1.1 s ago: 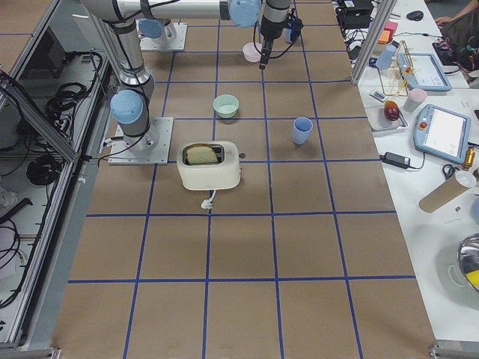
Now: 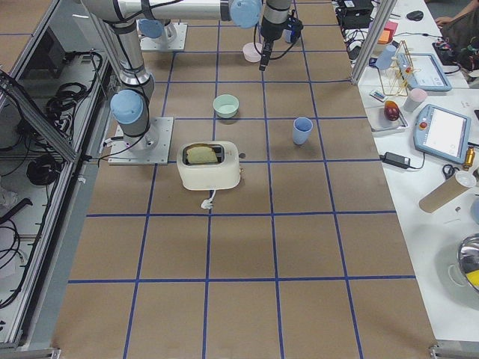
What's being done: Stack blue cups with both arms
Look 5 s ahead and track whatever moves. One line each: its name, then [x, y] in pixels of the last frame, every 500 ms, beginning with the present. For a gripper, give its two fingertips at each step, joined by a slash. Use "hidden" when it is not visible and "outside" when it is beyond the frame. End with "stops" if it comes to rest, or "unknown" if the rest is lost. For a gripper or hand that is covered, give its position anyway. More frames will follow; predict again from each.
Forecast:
blue cup: [302, 131] [302, 131] [302, 131] [302, 131] [302, 131] [302, 131] [302, 131] [302, 131] [301, 124] [299, 98] [296, 73]
blue cup: [293, 32] [293, 32] [293, 32] [293, 31] [293, 31] [297, 42] [289, 58] [283, 70] stops
right gripper: [262, 71]/[263, 64] [265, 72]/[267, 64] [277, 85]/[278, 77] [290, 100]/[291, 92] [303, 114]/[304, 106] [308, 133]/[308, 124] [304, 139]/[305, 130] [301, 141]/[302, 133] [300, 131]/[301, 127] [298, 102]/[299, 98] [296, 74]/[297, 70]
left gripper: outside outside outside outside [296, 26]/[296, 23] [300, 39]/[300, 36] [292, 55]/[292, 52] [287, 65]/[287, 61] [288, 67]/[288, 62] outside outside

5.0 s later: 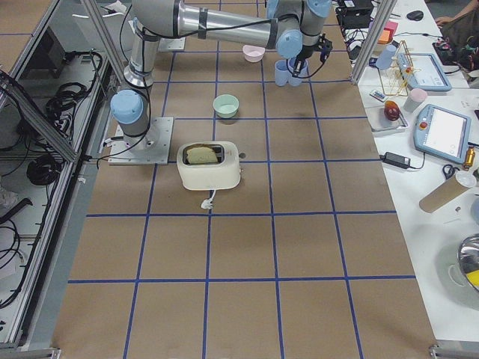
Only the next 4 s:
blue cup: [296, 73] [283, 54] [282, 54] [283, 58] [283, 62] [283, 66] stops
right gripper: [296, 74]/[297, 70] [281, 55]/[283, 51] [279, 54]/[281, 50] [280, 56]/[281, 52] [282, 59]/[284, 54] [285, 62]/[286, 56] [284, 70]/[284, 63] [262, 76]/[263, 69] [255, 74]/[257, 66]

